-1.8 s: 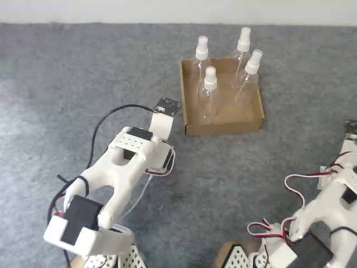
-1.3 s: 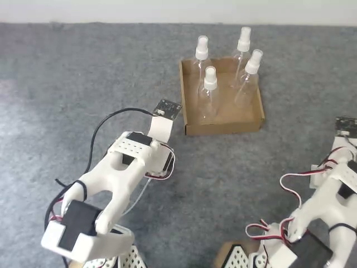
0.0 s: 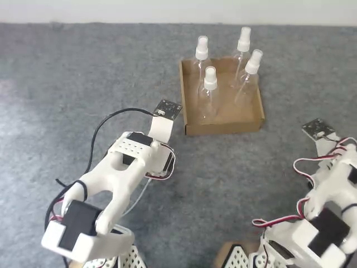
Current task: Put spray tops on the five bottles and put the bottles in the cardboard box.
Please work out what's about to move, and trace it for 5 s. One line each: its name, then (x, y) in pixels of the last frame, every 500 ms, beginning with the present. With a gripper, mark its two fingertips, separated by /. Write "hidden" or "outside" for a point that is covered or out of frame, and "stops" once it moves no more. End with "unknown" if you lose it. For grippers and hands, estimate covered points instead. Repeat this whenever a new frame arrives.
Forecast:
white spray top with tube: (150, 179) (150, 179) (134, 170) (117, 148) (100, 127) (100, 117) (110, 115) (121, 112) (133, 118) (145, 128) (155, 134)
clear plastic bottle: hidden hidden hidden hidden hidden hidden hidden (161, 167) (163, 164) (167, 159) (171, 156)
left gripper: (151, 161)/(162, 165) (151, 161)/(162, 165) (133, 150)/(145, 152) (107, 131)/(120, 129) (81, 112)/(95, 105) (78, 103)/(92, 94) (90, 100)/(104, 92) (101, 96)/(116, 89) (117, 102)/(132, 96) (134, 113)/(150, 110) (147, 119)/(163, 119)
right gripper: (310, 184)/(332, 170) (311, 180)/(334, 167) (244, 136)/(268, 127) (203, 152)/(224, 139) (163, 167)/(180, 152) (147, 173)/(163, 156) (147, 172)/(164, 154) (147, 172)/(165, 152) (149, 169)/(167, 148) (152, 164)/(169, 142) (156, 162)/(170, 138)

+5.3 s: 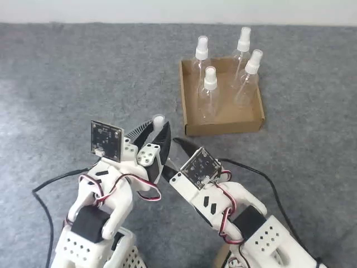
white spray top with tube: (160, 136) (161, 134) (164, 132) (167, 129) (170, 125) (170, 122) (168, 122) (164, 127) stops
clear plastic bottle: (174, 157) (176, 154) (177, 151) (180, 148) (182, 145) (183, 143) (181, 144) (175, 148) stops
left gripper: (153, 120)/(168, 121) (153, 119)/(169, 120) (153, 119)/(169, 119) (154, 120)/(174, 122) (147, 120)/(174, 126) (129, 118)/(159, 121) (118, 110)/(148, 112) (115, 97)/(142, 96) (98, 92)/(124, 87) (118, 88)/(146, 87) (118, 89)/(145, 88)
right gripper: (159, 164)/(173, 139) (161, 158)/(176, 134) (163, 153)/(178, 130) (164, 147)/(180, 126) (165, 141)/(182, 123) (165, 137)/(184, 121) (163, 137)/(183, 122) (159, 142)/(178, 127) stops

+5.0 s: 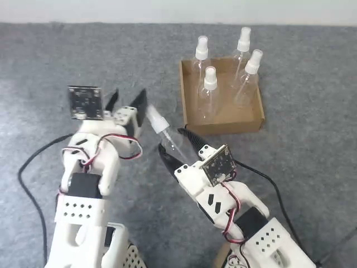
white spray top with tube: (163, 129) (163, 130) (163, 131) (166, 122) (161, 88) (149, 82) (158, 91) (176, 93) (196, 89) (241, 69) (241, 72)
clear plastic bottle: (176, 149) (177, 149) (177, 149) (180, 143) (175, 110) (164, 104) (172, 114) (188, 116) (206, 112) (242, 93) (242, 95)
left gripper: (118, 89)/(145, 88) (120, 89)/(147, 90) (122, 90)/(149, 91) (103, 98)/(132, 96) (126, 116)/(156, 122) (139, 122)/(173, 138) (139, 122)/(177, 140) (139, 123)/(179, 140) (139, 125)/(181, 140) stops
right gripper: (160, 143)/(178, 129) (160, 144)/(178, 129) (160, 144)/(178, 130) (163, 136)/(183, 122) (157, 103)/(178, 90) (145, 97)/(168, 85) (151, 104)/(174, 90) (165, 102)/(188, 89) (184, 95)/(209, 84) (228, 72)/(253, 69) (228, 75)/(252, 73)

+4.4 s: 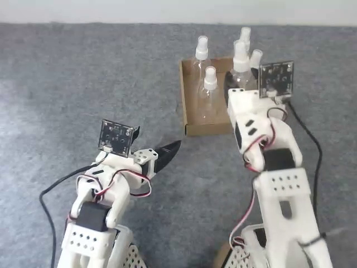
white spray top with tube: (241, 68) (241, 71) (241, 74) (240, 78) (237, 83) (235, 88) (234, 92) (235, 93) stops
clear plastic bottle: (243, 93) (242, 94) (241, 96) (240, 98) (236, 101) (234, 104) (233, 107) stops
right gripper: (228, 72)/(253, 68) (228, 74)/(252, 72) (228, 77)/(251, 76) (228, 80)/(250, 80) (225, 85)/(247, 86) (224, 89)/(245, 90) (223, 92)/(244, 93) (222, 94)/(246, 94) (222, 95)/(248, 94) stops

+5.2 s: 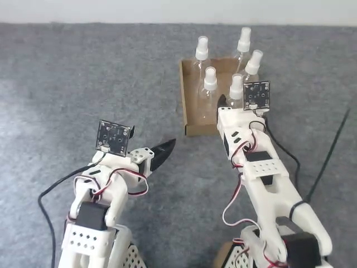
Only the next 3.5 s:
left gripper: (134, 125)/(176, 138) (132, 125)/(174, 137) (128, 131)/(165, 141) (119, 146)/(146, 153) (111, 161)/(127, 165) (106, 171)/(116, 173) (107, 173)/(116, 175) (108, 174)/(116, 176)
right gripper: (223, 94)/(250, 94) (227, 89)/(256, 89) (230, 97)/(258, 98) (235, 125)/(255, 126) (239, 153)/(253, 154) (241, 173)/(251, 173) (241, 180)/(250, 180) (241, 185)/(250, 184)

